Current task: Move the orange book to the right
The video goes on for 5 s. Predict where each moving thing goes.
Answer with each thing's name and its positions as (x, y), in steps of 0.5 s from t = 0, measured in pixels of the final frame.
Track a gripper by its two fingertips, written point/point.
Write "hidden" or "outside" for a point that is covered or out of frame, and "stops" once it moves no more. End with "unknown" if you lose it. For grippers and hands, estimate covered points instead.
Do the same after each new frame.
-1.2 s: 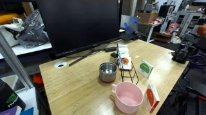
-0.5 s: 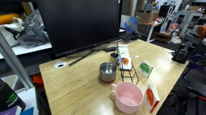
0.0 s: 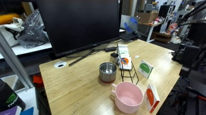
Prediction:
orange and white book: (152, 98) (152, 98) (152, 98) (152, 98) (152, 98) (152, 98) (152, 98) (152, 98) (152, 99) (161, 98) (165, 84)
black robot gripper: (183, 76)/(194, 71) (176, 77)/(189, 72) (170, 77)/(185, 73) (150, 80)/(171, 82) (145, 84)/(167, 88) (146, 87)/(167, 90) (144, 89)/(163, 93) (144, 92)/(158, 94) (148, 94)/(156, 93) (157, 93)/(163, 92) (161, 79)/(168, 79)

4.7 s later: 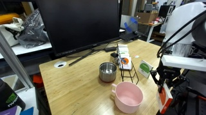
orange and white book: (164, 98) (165, 76) (166, 55) (169, 48) (169, 48) (165, 50) (157, 55) (151, 60) (149, 61) stops
black robot gripper: (160, 92)/(166, 91) (162, 73)/(168, 73) (164, 53)/(170, 54) (167, 48)/(171, 50) (167, 48)/(171, 50) (164, 52)/(165, 55) (157, 58)/(157, 60) (152, 61)/(152, 63) (152, 62)/(151, 64) (152, 59)/(153, 64) (151, 55)/(155, 62)

